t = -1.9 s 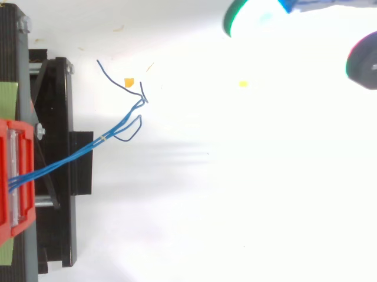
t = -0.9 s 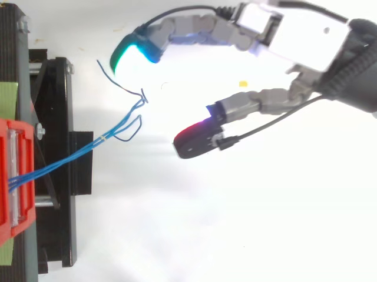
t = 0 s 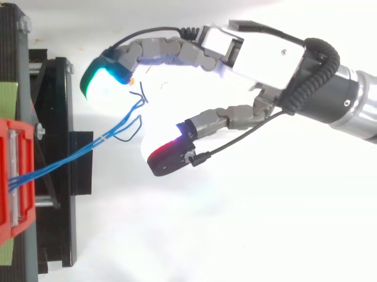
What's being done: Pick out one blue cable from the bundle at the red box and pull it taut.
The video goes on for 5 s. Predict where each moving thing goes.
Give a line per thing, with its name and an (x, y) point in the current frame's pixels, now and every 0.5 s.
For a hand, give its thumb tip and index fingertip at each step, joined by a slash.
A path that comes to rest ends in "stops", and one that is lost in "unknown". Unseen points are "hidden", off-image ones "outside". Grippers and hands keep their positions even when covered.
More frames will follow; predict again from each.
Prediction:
robot hand: (145, 157)/(97, 103) (131, 158)/(89, 119) (120, 157)/(83, 129) (120, 165)/(79, 140) (121, 172)/(85, 147) (120, 164)/(100, 147) (121, 151)/(100, 137) (116, 156)/(96, 142) (112, 161)/(92, 147) (109, 166)/(90, 152) (110, 169)/(92, 157)

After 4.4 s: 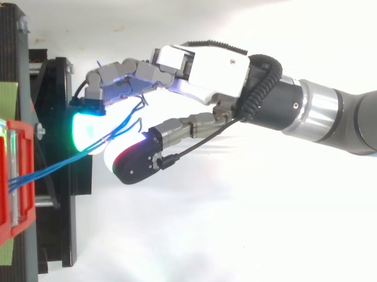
blue cable: (88, 148) (88, 149) (92, 146) (92, 145) (92, 148) (91, 154) (91, 156) (89, 162) (90, 165) (95, 165) (99, 166)
blue cable: (97, 143) (97, 144) (100, 141) (101, 140) (100, 144) (99, 150) (99, 153) (96, 160) (96, 164) (100, 165) (103, 166)
blue cable: (90, 150) (90, 151) (93, 148) (94, 147) (94, 150) (93, 156) (92, 159) (90, 166) (91, 171) (94, 171) (97, 171)
robot hand: (108, 165)/(90, 150) (110, 169)/(91, 156) (111, 161)/(93, 159) (106, 153)/(90, 158) (108, 168)/(87, 163) (103, 169)/(87, 169) (97, 169)/(85, 174) (91, 180)/(80, 184) (89, 190)/(78, 190) (91, 195)/(77, 191) (94, 200)/(76, 192)

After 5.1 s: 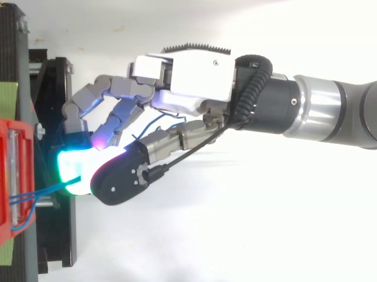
blue cable: (98, 168) (94, 169) (93, 168) (96, 167) (95, 167) (97, 167) (96, 168) (96, 168) (96, 168) (110, 178) (126, 187)
blue cable: (103, 167) (97, 169) (96, 168) (94, 186) (89, 188) (72, 186) (69, 186) (69, 186) (69, 186) (73, 188) (73, 188)
blue cable: (96, 173) (92, 194) (92, 193) (91, 193) (91, 195) (89, 196) (88, 196) (88, 196) (88, 196) (92, 199) (94, 197)
robot hand: (87, 186)/(78, 192) (84, 184)/(79, 189) (85, 186)/(80, 187) (95, 201)/(80, 187) (97, 204)/(82, 187) (100, 205)/(83, 188) (103, 210)/(82, 188) (93, 193)/(83, 188) (87, 184)/(83, 187) (102, 194)/(100, 192) (127, 200)/(127, 196)

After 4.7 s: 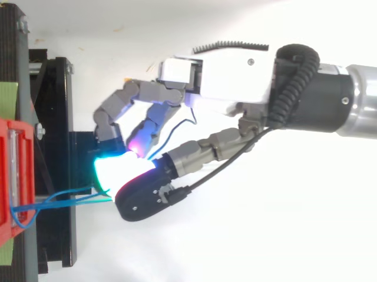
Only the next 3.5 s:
blue cable: (120, 184) (129, 188) (139, 193) (141, 197) stops
blue cable: (75, 190) (72, 187) (68, 184) (74, 184) (78, 184) (76, 185) (75, 185) (73, 185)
blue cable: (94, 201) (93, 195) (93, 189) stops
robot hand: (112, 200)/(112, 195) (136, 200)/(136, 196) (160, 200)/(161, 197) (165, 205)/(164, 202) (164, 209)/(162, 204) stops

